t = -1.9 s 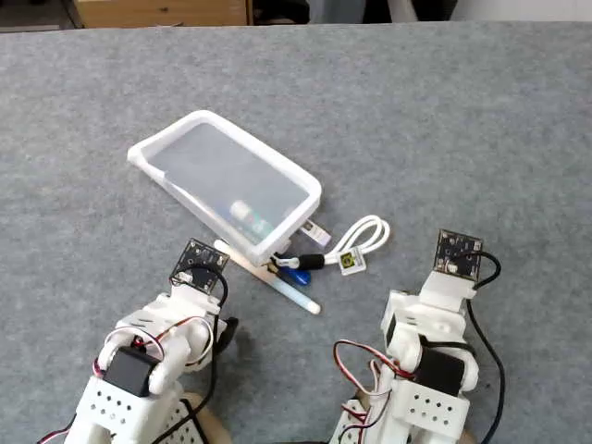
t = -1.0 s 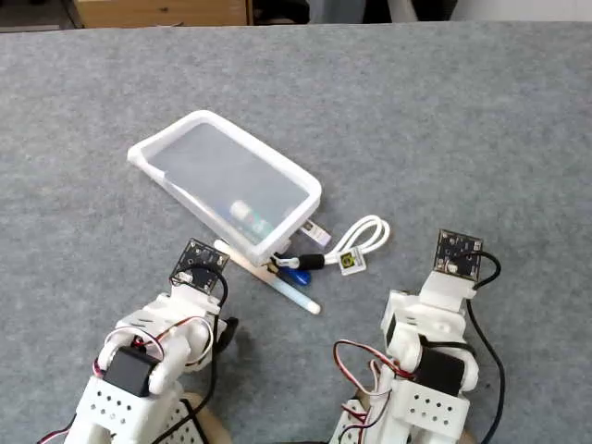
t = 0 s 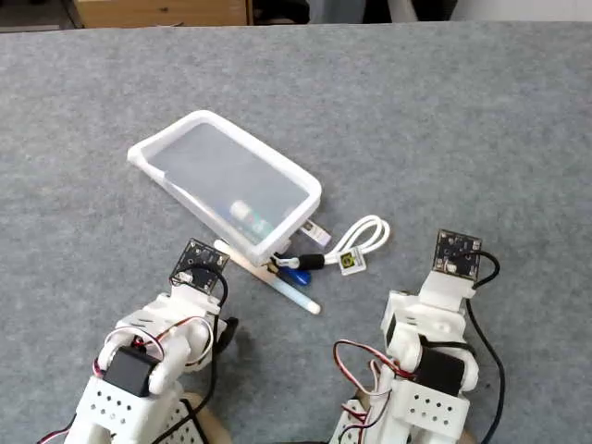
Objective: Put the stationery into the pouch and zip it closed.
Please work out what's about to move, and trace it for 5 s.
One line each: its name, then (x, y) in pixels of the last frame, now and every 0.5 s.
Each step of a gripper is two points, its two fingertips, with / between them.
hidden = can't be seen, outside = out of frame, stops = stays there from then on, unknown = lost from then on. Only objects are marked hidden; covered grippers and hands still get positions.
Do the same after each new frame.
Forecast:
blue and black marker: (260, 247) (260, 247) (260, 247) (260, 247) (260, 247) (260, 247) (260, 247) (256, 248) (249, 250) (243, 252) (247, 281)
left gripper: (209, 313)/(234, 320) (167, 281)/(213, 280) (154, 271)/(198, 274) (130, 273)/(173, 271) (110, 275)/(152, 269) (106, 277)/(147, 270) (102, 279)/(142, 270) (102, 276)/(144, 268) (106, 269)/(150, 264) (110, 263)/(157, 260) (107, 267)/(154, 263)
right gripper: (403, 308)/(420, 312) (383, 277)/(411, 277) (397, 250)/(426, 249) (335, 261)/(363, 249) (286, 269)/(311, 250) (290, 270)/(310, 253) (294, 270)/(308, 256) (290, 271)/(301, 259) (281, 272)/(291, 261) (272, 273)/(280, 264) (279, 292)/(287, 283)

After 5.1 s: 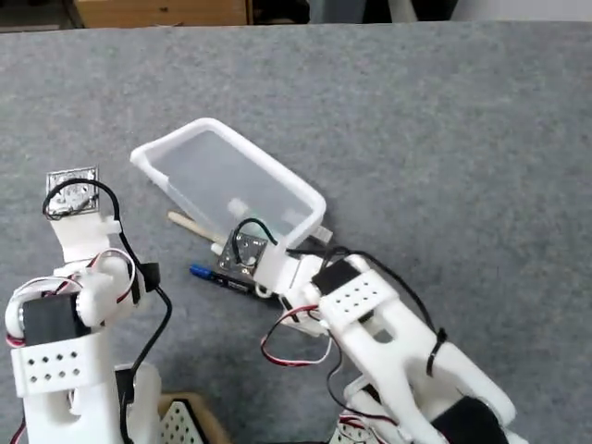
translucent zipper pouch: (230, 190) (229, 188) (224, 181) (225, 186) (225, 203) (225, 203) (223, 201) (223, 196) (223, 191) (219, 187) (205, 179)
left gripper: (106, 268)/(154, 265) (106, 270)/(154, 267) (106, 270)/(154, 267) (101, 255)/(184, 252) (104, 234)/(211, 239) (120, 235)/(225, 254) (116, 228)/(230, 250) (126, 221)/(222, 245) (134, 214)/(215, 241) (134, 211)/(201, 233) (139, 205)/(157, 212)
right gripper: (281, 297)/(290, 288) (278, 292)/(287, 283) (266, 282)/(275, 273) (272, 276)/(279, 267) (259, 261)/(265, 252) (248, 236)/(254, 227) (239, 223)/(245, 214) stops

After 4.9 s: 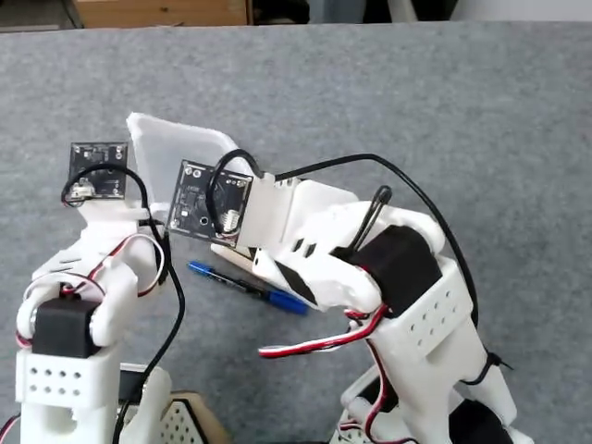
translucent zipper pouch: (205, 179) (205, 179) (204, 180) (206, 221) (210, 271) (212, 295) (213, 299) (213, 299) (213, 299) (213, 299) (211, 303)
left gripper: (139, 205)/(157, 212) (139, 205)/(156, 211) (139, 205)/(156, 211) (128, 207)/(149, 210) (115, 210)/(141, 208) (114, 223)/(141, 218) (107, 244)/(138, 236) (100, 251)/(130, 240) (92, 255)/(120, 241) stops
right gripper: (240, 224)/(246, 215) (243, 226)/(249, 216) (246, 227)/(253, 218) (250, 236)/(266, 213) (254, 248)/(282, 207) (277, 231)/(302, 202) (290, 259)/(319, 232) (275, 268)/(306, 241) (254, 269)/(285, 242) (259, 275)/(286, 250) (265, 277)/(282, 258)

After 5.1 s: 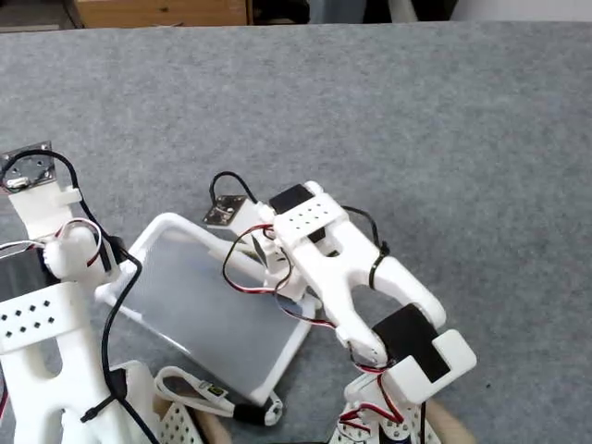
translucent zipper pouch: (210, 304) (214, 287) (228, 237) (239, 194) stops
blue and black marker: (248, 288) (248, 287) (248, 283) (246, 272) stops
left gripper: (93, 255)/(120, 242) (93, 255)/(120, 242) (93, 255)/(120, 242) (93, 255)/(120, 242) (92, 256)/(119, 243) (84, 259)/(110, 244) (76, 262)/(102, 246) stops
right gripper: (265, 277)/(281, 259) (275, 256)/(284, 246) (293, 213)/(304, 205) (310, 190)/(330, 179) (292, 199)/(319, 187) (270, 245)/(299, 227) (249, 291)/(279, 267) (258, 317)/(282, 298) (249, 297)/(279, 276) (260, 316)/(290, 296) (260, 314)/(288, 295)

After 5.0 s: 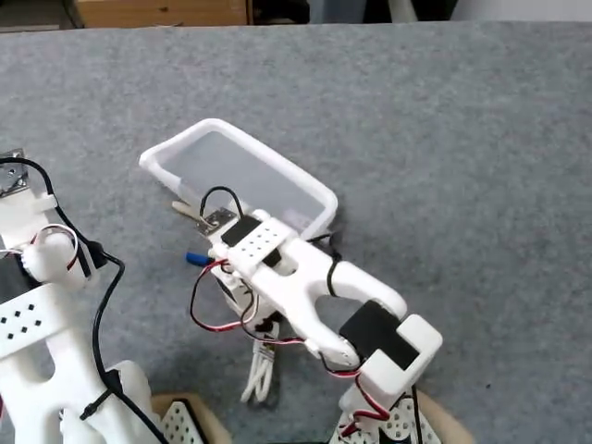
translucent zipper pouch: (240, 192) (240, 192) (245, 196) (250, 199) (255, 200) (257, 201) (260, 199) (265, 198) (268, 197) (262, 193) (261, 202)
left gripper: (73, 263)/(99, 247) (73, 263)/(99, 247) (74, 263)/(100, 248) (73, 262)/(100, 246) (73, 260)/(99, 244) (72, 259)/(98, 243) (72, 259)/(98, 243) (72, 259)/(98, 243) (72, 259)/(98, 243) (75, 259)/(100, 245) (93, 249)/(137, 243)
right gripper: (260, 314)/(288, 295) (254, 294)/(285, 277) (260, 301)/(290, 284) (261, 311)/(291, 293) (259, 323)/(290, 301) (262, 324)/(295, 300) (272, 321)/(295, 303) (277, 317)/(290, 306) (278, 314)/(289, 306) (259, 270)/(268, 262) (243, 247)/(252, 239)

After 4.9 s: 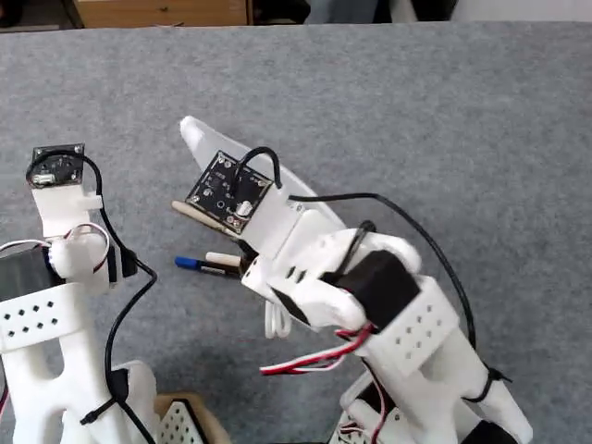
translucent zipper pouch: (261, 200) (263, 212) (263, 217) (262, 218) (257, 218) (251, 218) (245, 218) (236, 215) (228, 209) (225, 204) (225, 204)
left gripper: (98, 256)/(132, 252) (74, 218)/(155, 209) (93, 205)/(195, 216) (129, 188)/(214, 225) (147, 180)/(206, 217) (157, 187)/(194, 211) (167, 195)/(183, 206) (168, 195)/(178, 203) (164, 194)/(174, 201) (159, 194)/(170, 201) (157, 194)/(168, 201)
right gripper: (245, 248)/(254, 240) (235, 243)/(244, 234) (229, 241)/(238, 232) (229, 243)/(238, 233) (227, 243)/(237, 233) (224, 242)/(233, 232) (221, 241)/(230, 231) (235, 233)/(244, 224) (264, 220)/(272, 211) (290, 216)/(297, 207) (297, 219)/(304, 211)

